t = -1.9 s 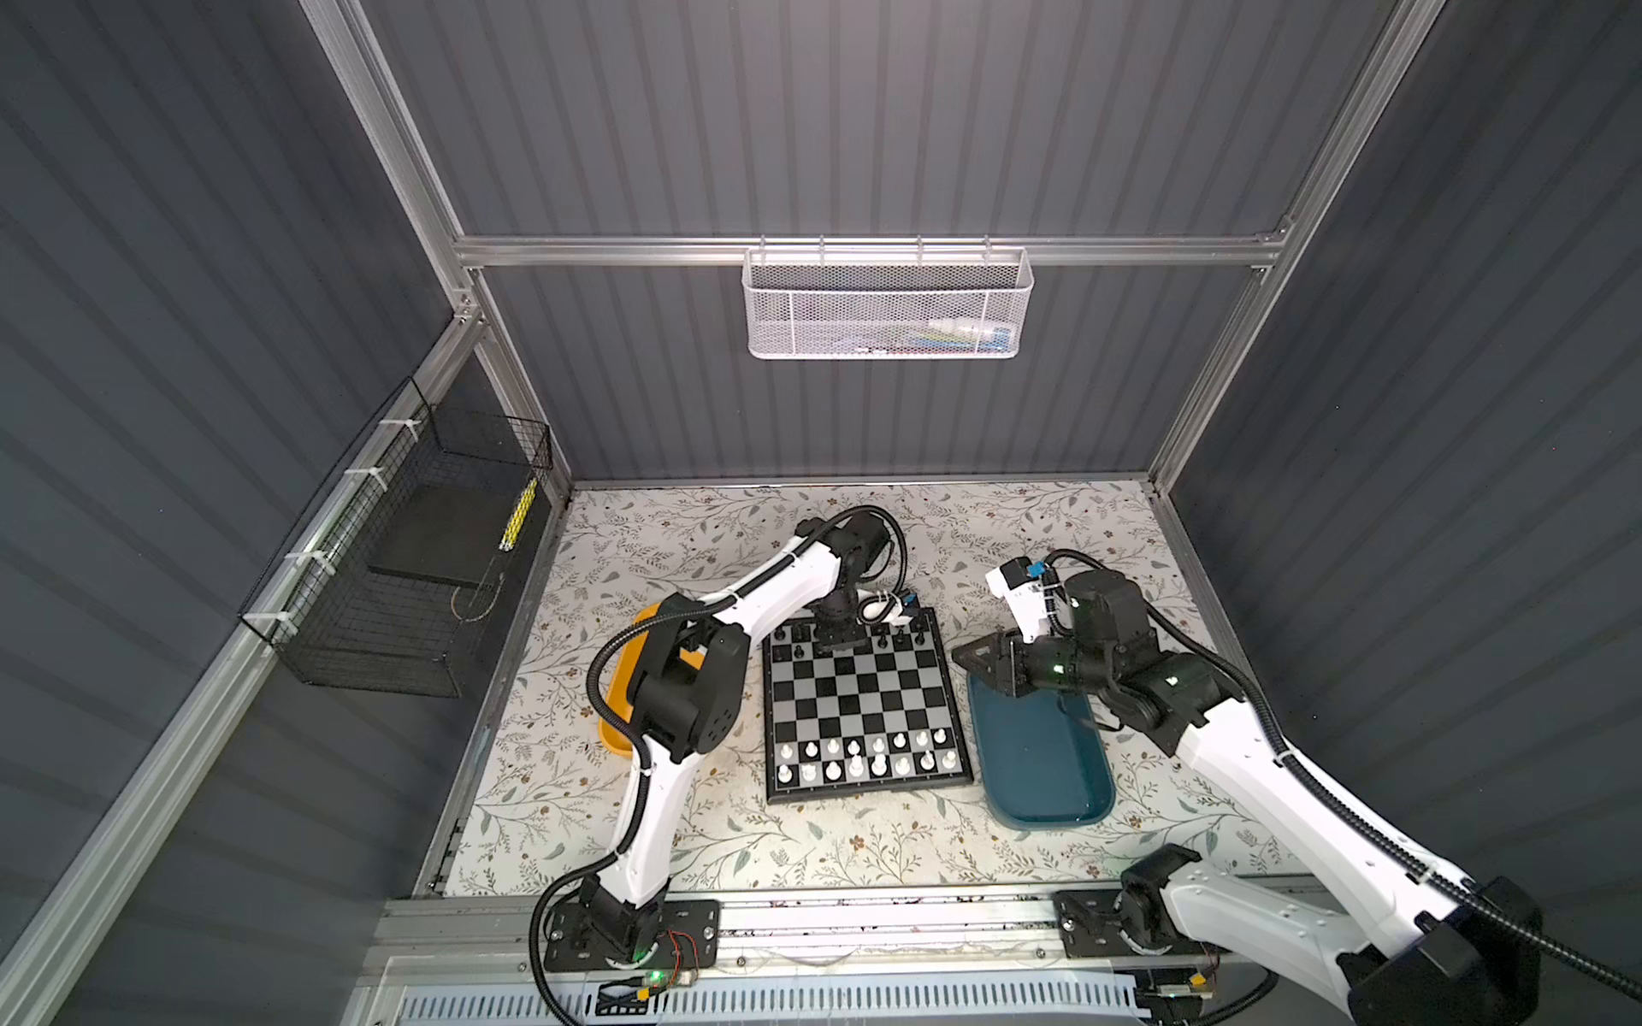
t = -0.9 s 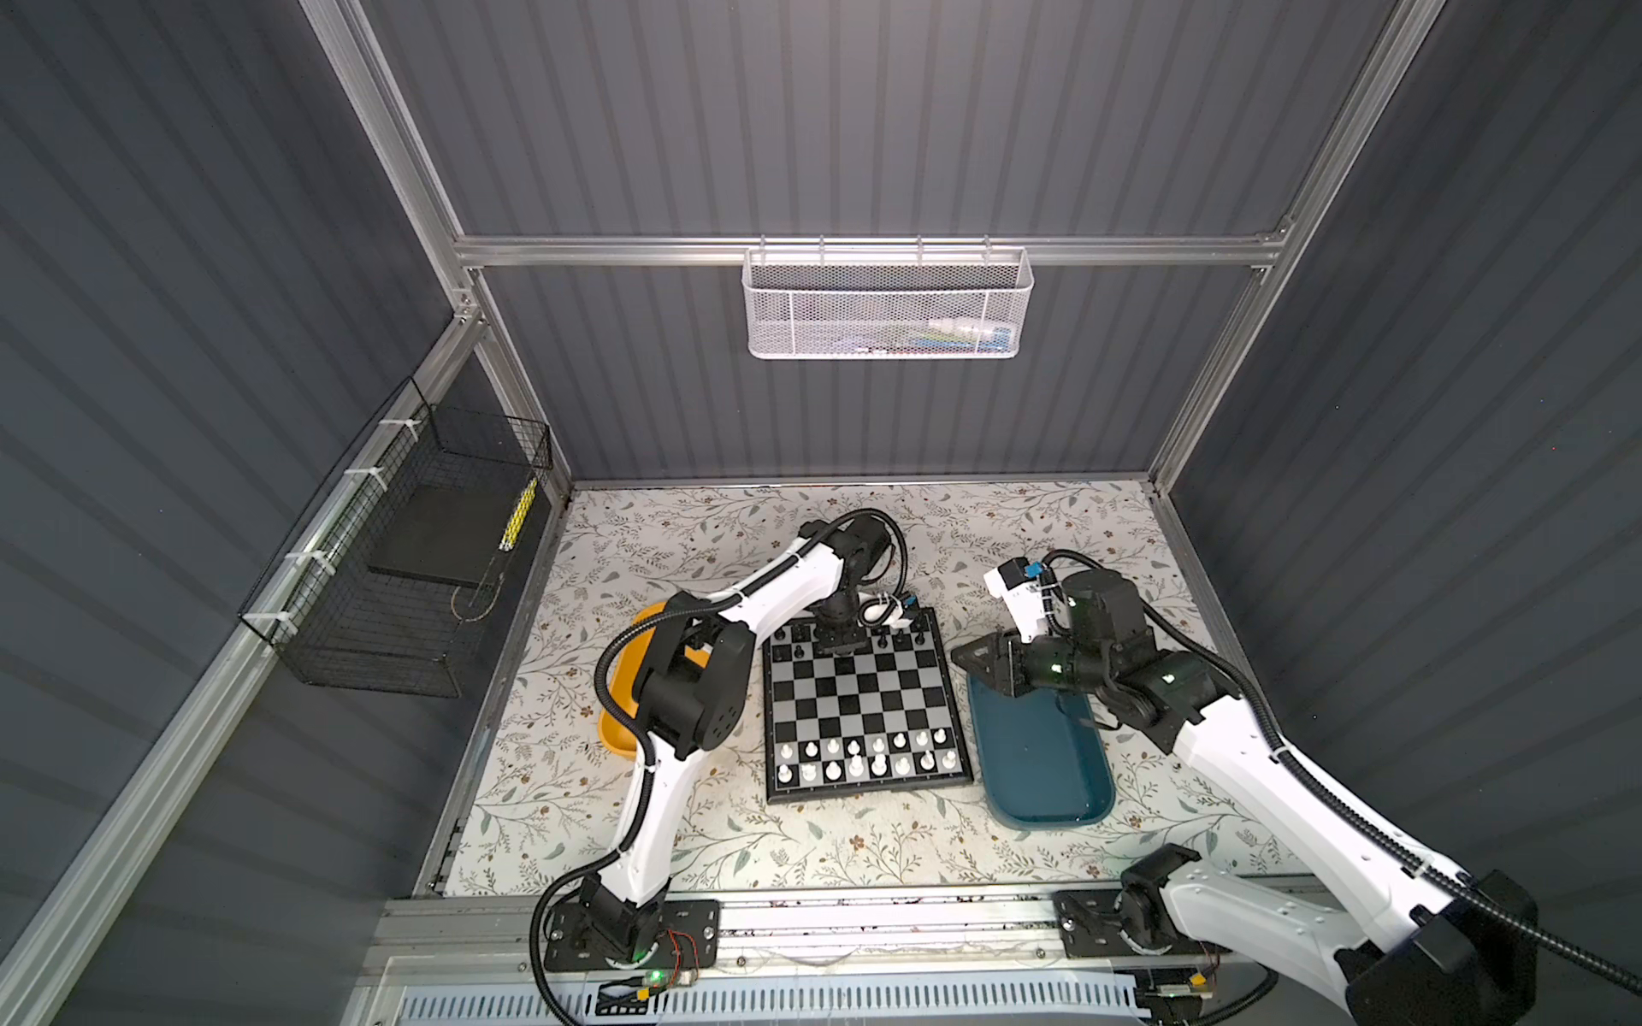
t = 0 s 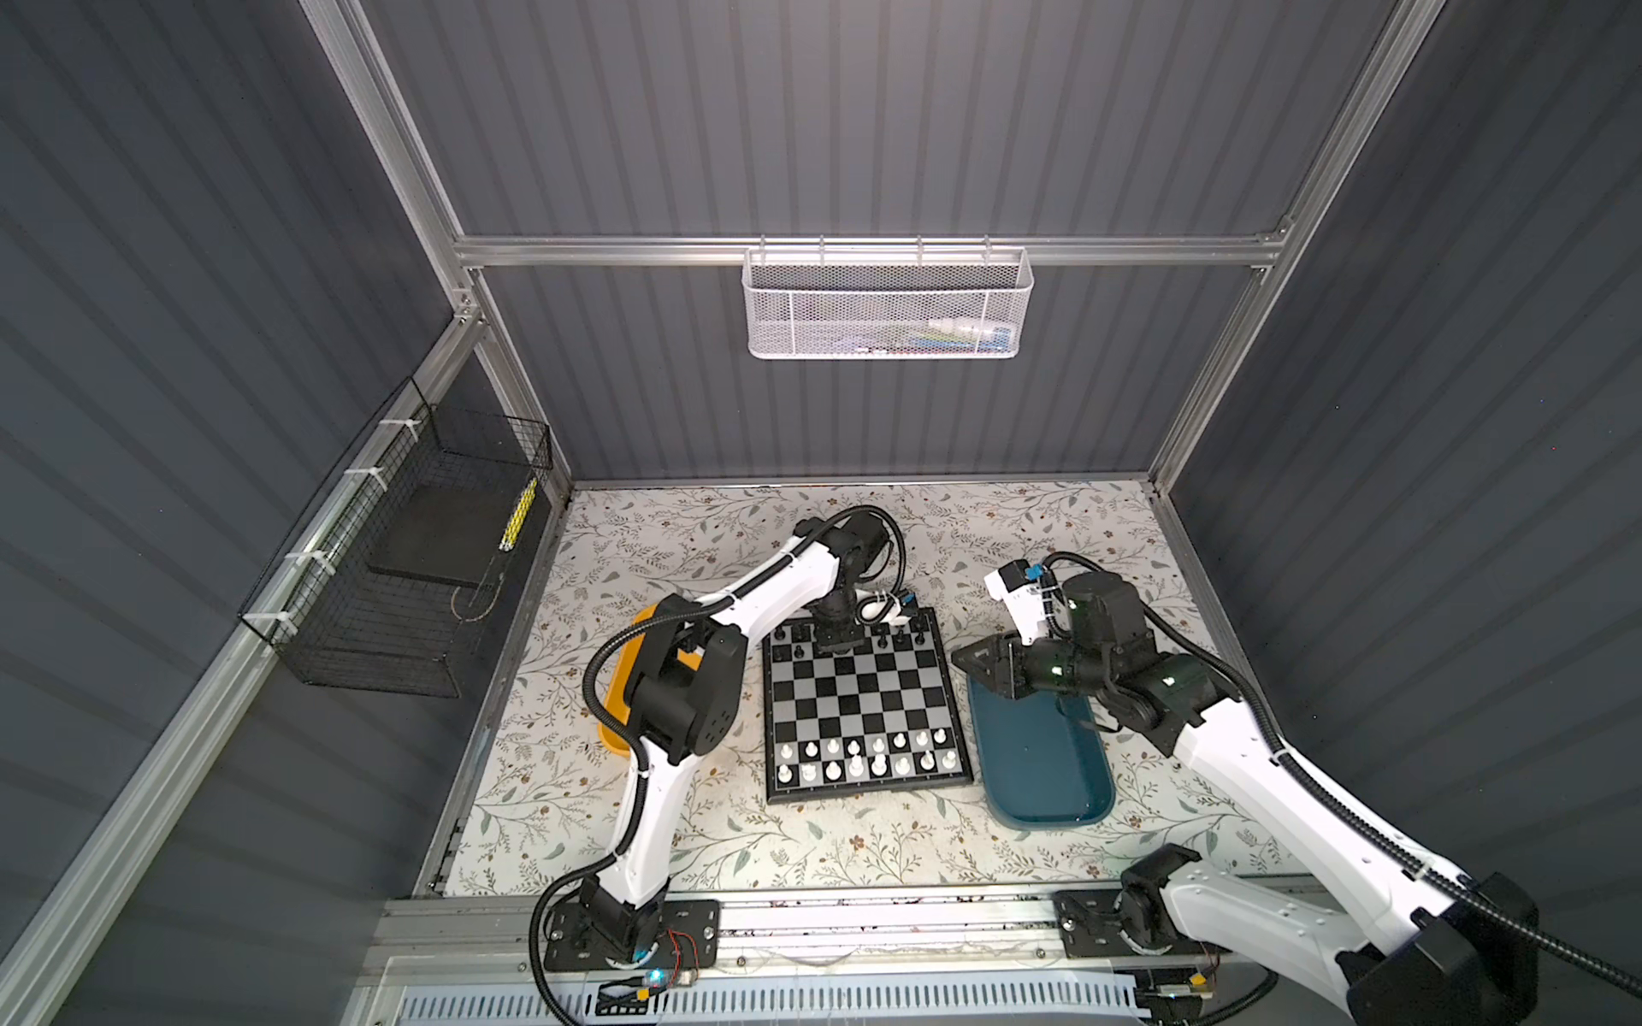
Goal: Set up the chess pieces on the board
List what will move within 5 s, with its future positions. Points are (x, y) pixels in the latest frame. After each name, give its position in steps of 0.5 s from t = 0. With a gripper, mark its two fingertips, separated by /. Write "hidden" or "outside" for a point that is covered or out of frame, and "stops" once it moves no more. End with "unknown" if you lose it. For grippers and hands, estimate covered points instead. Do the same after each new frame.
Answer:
robot's left gripper: (839, 634)/(842, 652) (821, 631)/(826, 653) (695, 626)/(711, 653) (655, 656)/(674, 678) (669, 665)/(682, 680) (673, 666)/(685, 680) (680, 673)/(690, 685) (680, 675)/(687, 683) (681, 677)/(684, 681) (683, 676)/(685, 679) (686, 661)/(689, 664)

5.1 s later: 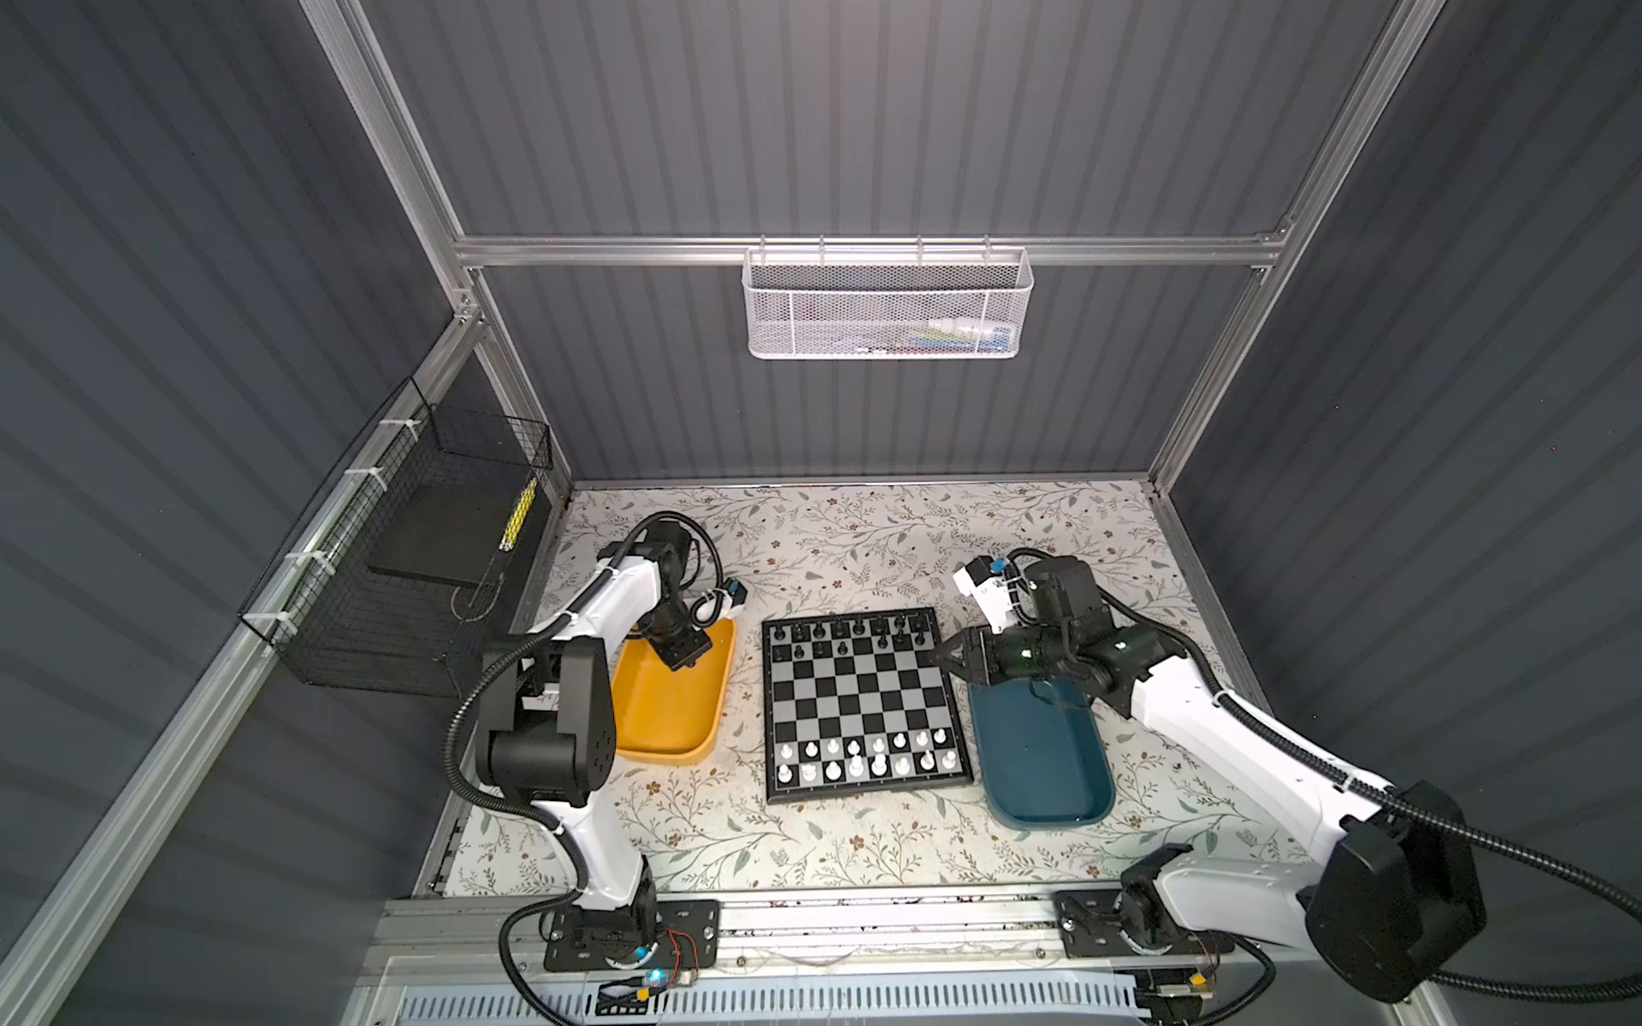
robot's left gripper: (688, 659)/(690, 662) (696, 646)/(698, 649) (710, 634)/(712, 637) (747, 626)/(750, 630) (800, 628)/(801, 632) (843, 634)/(844, 638) (857, 636)/(858, 640) stops

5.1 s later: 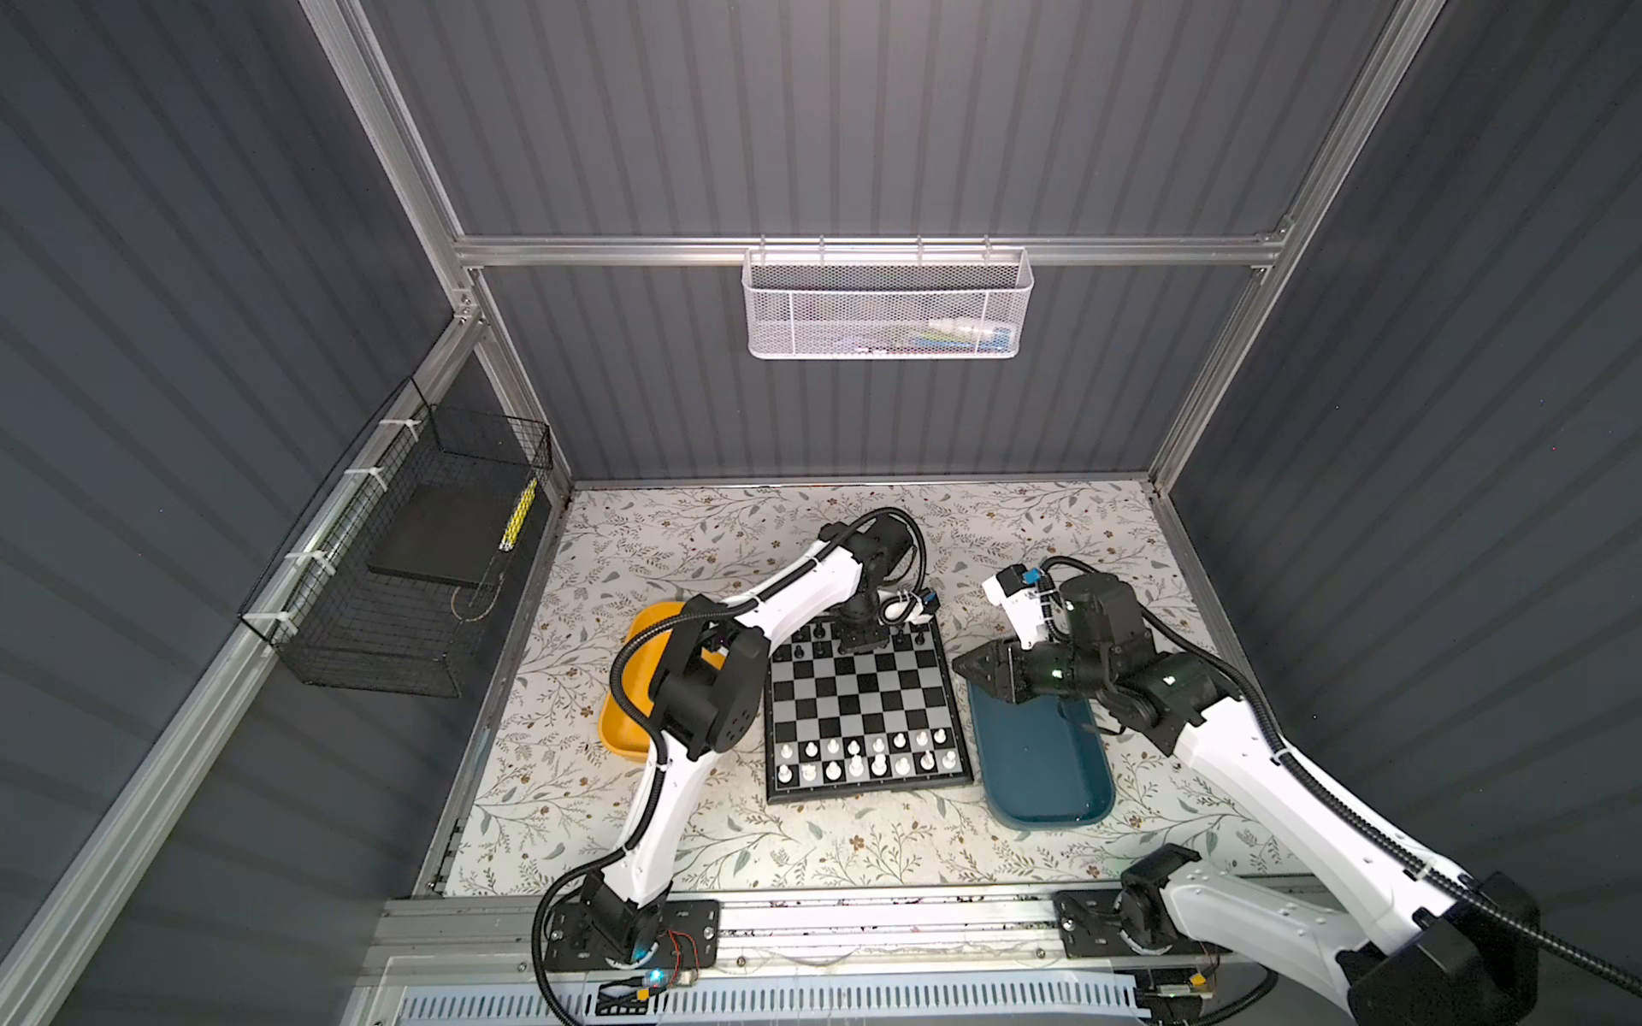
robot's left gripper: (863, 637)/(866, 650) (862, 636)/(866, 652) (861, 629)/(866, 647) (850, 604)/(859, 636) (794, 557)/(826, 610) (702, 541)/(756, 575) (632, 574)/(695, 582) (612, 602)/(674, 600) (626, 614)/(687, 613) (642, 613)/(701, 616) (645, 616)/(703, 619)
robot's right gripper: (953, 666)/(963, 663) (953, 667)/(963, 664) (955, 665)/(965, 663) (969, 637)/(990, 633) (1002, 576)/(1047, 581) (1042, 568)/(1101, 576) (1086, 588)/(1148, 602) (1098, 620)/(1159, 636) (1092, 624)/(1151, 638) (1088, 618)/(1147, 629) (1086, 615)/(1144, 625)

